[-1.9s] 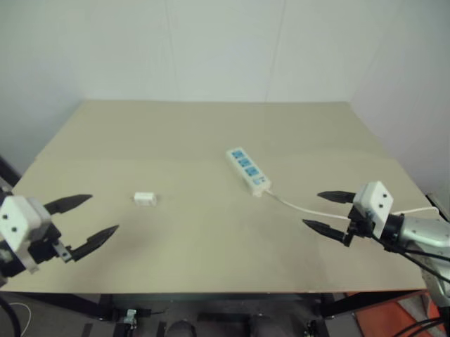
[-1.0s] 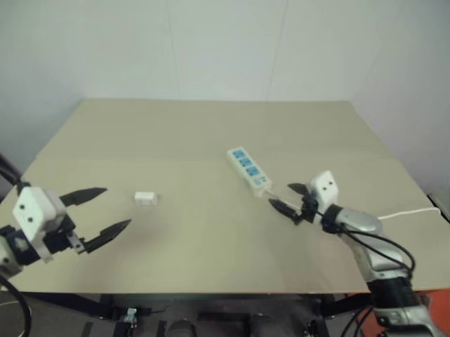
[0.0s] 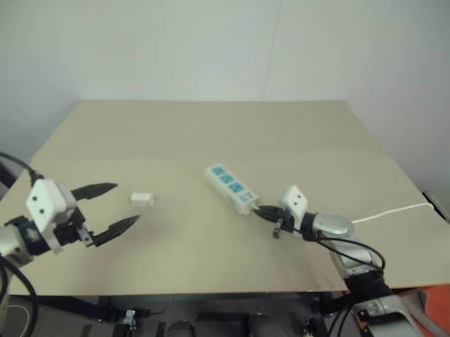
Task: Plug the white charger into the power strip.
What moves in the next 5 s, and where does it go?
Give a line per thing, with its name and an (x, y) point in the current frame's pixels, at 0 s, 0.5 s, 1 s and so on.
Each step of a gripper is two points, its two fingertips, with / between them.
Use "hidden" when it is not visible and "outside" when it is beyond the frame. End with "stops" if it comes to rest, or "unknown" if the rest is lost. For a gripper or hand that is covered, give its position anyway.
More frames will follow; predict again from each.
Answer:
white power strip with blue sockets: (231, 190) (220, 216) (223, 215) (224, 215) (224, 216) (221, 217) (215, 217) (208, 221) (203, 223) (199, 231) (199, 231)
white charger: (142, 199) (141, 201) (144, 199) (146, 199) (146, 199) (143, 200) (137, 202) (133, 203) stops
left gripper: (118, 185)/(140, 216) (127, 183)/(147, 213) (128, 183)/(147, 213) (128, 182)/(148, 213) (128, 182)/(148, 213) (131, 183)/(150, 214) (132, 183)/(151, 214) (130, 171)/(147, 204) (131, 153)/(139, 187) (140, 164)/(134, 193) (138, 179)/(136, 202)
right gripper: (257, 206)/(253, 210) (254, 225)/(252, 236) (246, 212)/(237, 231) (242, 208)/(229, 229) (244, 213)/(229, 234) (244, 215)/(228, 236) (236, 213)/(222, 235) (230, 213)/(219, 237) (225, 211)/(218, 237) (220, 216)/(216, 243) (219, 216)/(215, 243)

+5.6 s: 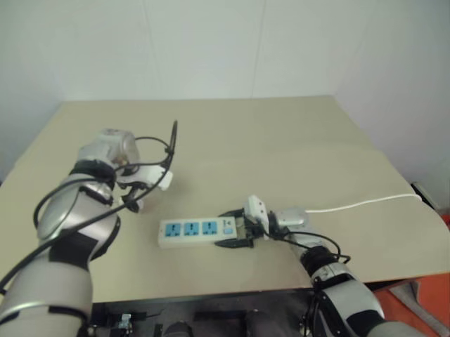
white charger: (131, 202) (152, 186) (177, 165) (206, 158) (208, 199) (211, 217) (211, 225) (210, 228) (208, 231) stops
left gripper: (136, 196)/(138, 212) (159, 180)/(159, 195) (186, 159)/(185, 172) (216, 147)/(217, 159) (217, 186)/(217, 197) (220, 206)/(220, 218) (221, 214)/(221, 227) (219, 217)/(219, 230) (217, 221)/(217, 234) stops

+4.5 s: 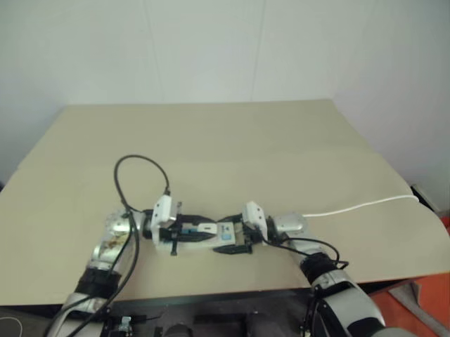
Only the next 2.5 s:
left gripper: (217, 223)/(217, 235) (217, 223)/(217, 235) (210, 218)/(210, 250) (180, 176)/(178, 211) (165, 183)/(165, 217) (152, 192)/(154, 225)
right gripper: (216, 221)/(212, 249) (217, 222)/(213, 250) (217, 223)/(212, 251) (214, 223)/(212, 253) (248, 217)/(247, 246) (281, 209)/(277, 237)

